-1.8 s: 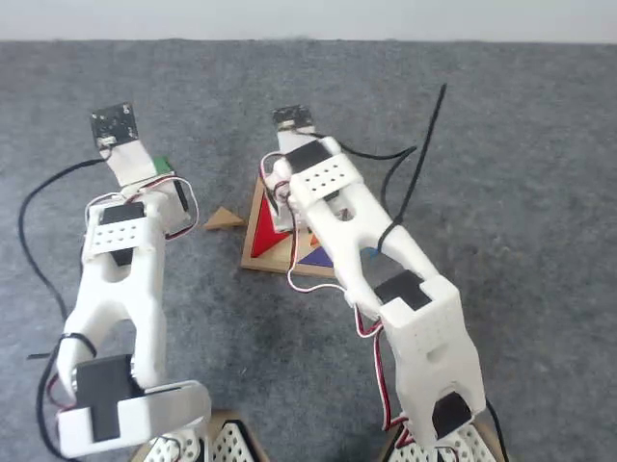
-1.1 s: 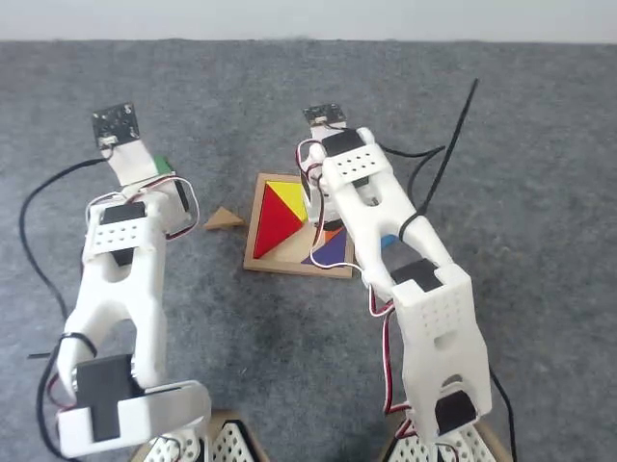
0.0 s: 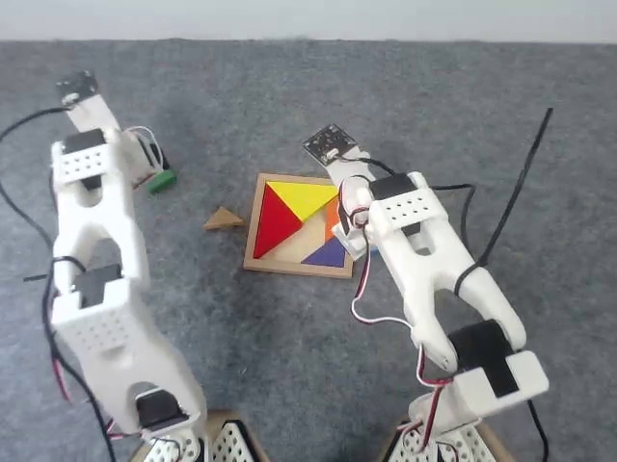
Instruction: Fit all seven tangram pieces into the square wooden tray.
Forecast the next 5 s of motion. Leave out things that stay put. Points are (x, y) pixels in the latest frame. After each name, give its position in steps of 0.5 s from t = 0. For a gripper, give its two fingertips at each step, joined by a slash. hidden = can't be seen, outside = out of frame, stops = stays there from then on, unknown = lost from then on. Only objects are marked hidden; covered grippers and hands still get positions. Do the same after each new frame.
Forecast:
green square piece: (157, 176) (157, 176) (155, 175) (148, 179) hidden (145, 179) stops
left gripper: (140, 176)/(165, 165) (141, 179)/(169, 168) (138, 180)/(171, 171) (132, 182)/(159, 173) (183, 201)/(212, 207) (207, 220)/(217, 241) (214, 211)/(227, 240) (218, 208)/(235, 237) (218, 208)/(237, 237) (218, 208)/(232, 235) (216, 209)/(222, 231)
right gripper: (359, 236)/(373, 226) (358, 237)/(372, 227) (358, 237)/(372, 227) (364, 232)/(379, 222) (373, 229)/(388, 219) (373, 229)/(388, 219) (373, 229)/(387, 219) (372, 229)/(387, 219) (384, 214)/(400, 206) stops

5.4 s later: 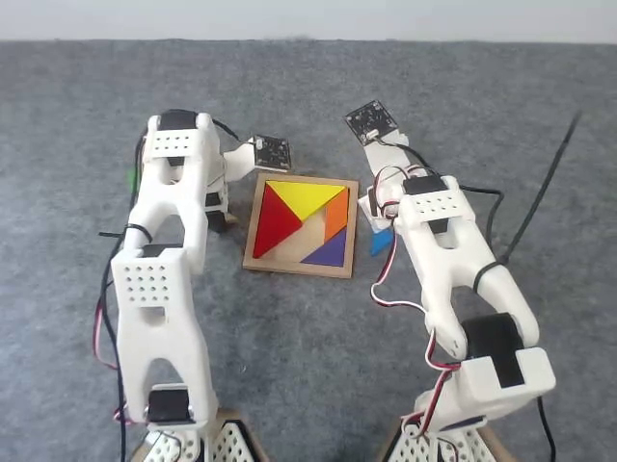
tan wooden triangle: (220, 218) (209, 221) (237, 237) (265, 245) (287, 248) (288, 244) (288, 240) (285, 241) (281, 242) stops
square wooden tray: (301, 225) (301, 225) (301, 225) (301, 219) (301, 214) stops
orange parallelogram: (336, 215) (336, 215) (336, 215) (335, 208) (332, 201) (331, 200) (330, 199) hidden hidden hidden (330, 198)
large yellow triangle: (305, 197) (305, 197) (305, 197) (301, 192) (298, 186) stops
purple triangle: (331, 252) (331, 252) (331, 252) (331, 245) (331, 238) (330, 236) (329, 235) hidden hidden hidden (329, 235)
left gripper: (214, 208)/(219, 230) (202, 212)/(207, 234) (233, 225)/(239, 245) (267, 232)/(275, 253) (289, 236)/(299, 257) (264, 229)/(277, 245) (238, 221)/(254, 233) (207, 219)/(225, 224) (173, 219)/(193, 216) (154, 211)/(179, 202) (146, 189)/(189, 177)
right gripper: (383, 216)/(398, 208) (383, 216)/(398, 208) (391, 214)/(406, 207) (403, 211)/(419, 206) (409, 210)/(426, 206) (384, 220)/(400, 214) (359, 230)/(374, 221) (336, 234)/(350, 224) (314, 237)/(328, 227) (320, 243)/(333, 233) (354, 251)/(367, 240)

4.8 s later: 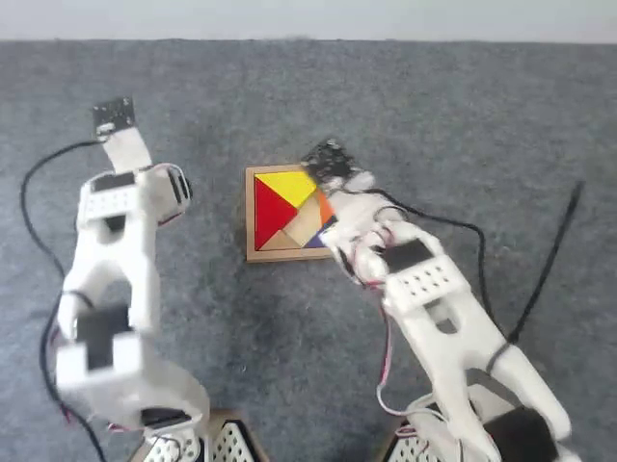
green square piece: hidden (145, 179) (147, 179) (146, 179) (148, 181) (148, 182) (143, 190) (139, 212) (147, 235) hidden (298, 218)
left gripper: (154, 198)/(185, 190) (134, 176)/(195, 157) (132, 181)/(182, 163) (129, 181)/(174, 167) (132, 184)/(170, 179) (133, 185)/(168, 181) (128, 193)/(162, 189) (125, 215)/(159, 211) (155, 232)/(190, 230) (253, 216)/(285, 214) (280, 217)/(312, 203)
right gripper: (348, 250)/(362, 240) (362, 251)/(376, 241) (362, 251)/(376, 241) (362, 251)/(376, 241) (362, 251)/(376, 241) (362, 251)/(376, 241) (362, 251)/(376, 241) (363, 251)/(376, 241) (367, 249)/(381, 239) (380, 241)/(395, 232) (380, 241)/(395, 232)

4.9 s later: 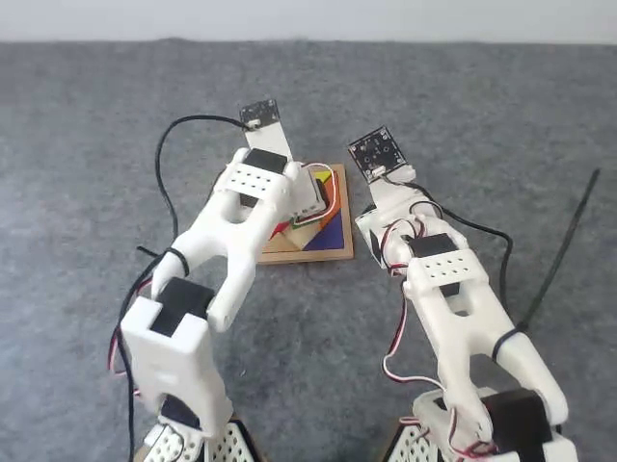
green square piece: (298, 216) (299, 229) stops
left gripper: (284, 223)/(315, 209) (260, 192)/(298, 180) (154, 170)/(178, 152) (159, 171)/(184, 153) (159, 171)/(184, 153) (164, 174)/(191, 156) (168, 177)/(197, 159) (172, 179)/(203, 161) stops
right gripper: (380, 241)/(395, 232) (380, 241)/(395, 232) (317, 229)/(331, 218) (297, 235)/(310, 224) (347, 223)/(362, 214) (354, 231)/(369, 221) (362, 238)/(377, 228) (376, 245)/(391, 234) (402, 241)/(416, 227) (406, 233)/(426, 229) (399, 229)/(419, 231)

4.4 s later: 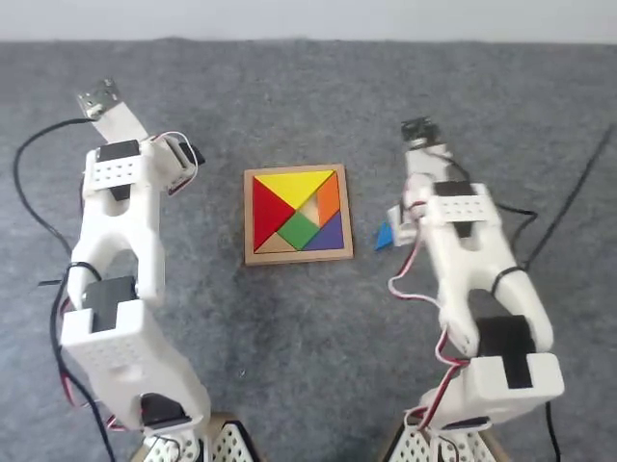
blue triangle: (386, 237) (386, 237) (386, 237) (386, 238) (389, 242) (393, 248) stops
left gripper: (173, 179)/(203, 162) (173, 179)/(204, 162) (173, 180)/(204, 162) (173, 180)/(204, 163) (173, 180)/(204, 163) (173, 180)/(204, 163) (176, 182)/(208, 166) (183, 186)/(217, 174) (178, 206)/(213, 199) (170, 241)/(201, 238) (171, 252)/(200, 249)
right gripper: (407, 234)/(427, 228) (401, 229)/(421, 231) (394, 225)/(414, 234) (388, 222)/(409, 237) (383, 226)/(407, 243) (382, 237)/(410, 248) (387, 248)/(418, 250) (394, 252)/(430, 249) (401, 251)/(435, 248) (398, 239)/(424, 252) (388, 232)/(411, 253)

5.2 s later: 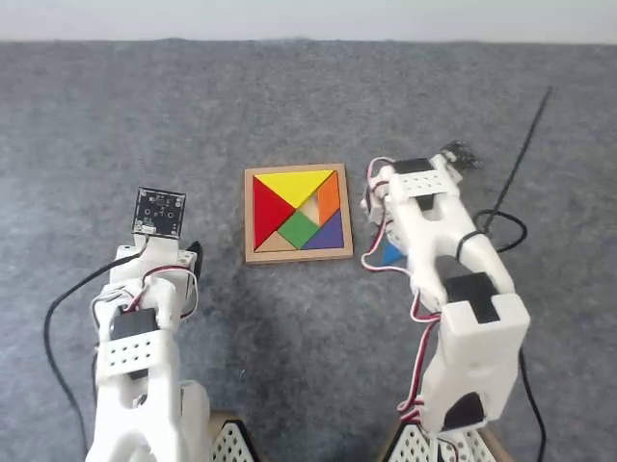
blue triangle: (393, 252) (394, 252) (394, 252) (391, 252) (389, 252) (386, 251) (382, 247) (381, 245) (380, 244) (389, 241) (385, 236)
right gripper: (384, 231)/(407, 252) (388, 235)/(411, 254) (392, 239)/(415, 256) (387, 228)/(412, 238) (381, 218)/(410, 221) (376, 207)/(408, 203) (363, 251)/(397, 238) (362, 255)/(395, 242) (363, 248)/(395, 240) (373, 244)/(404, 238) (369, 236)/(400, 230)

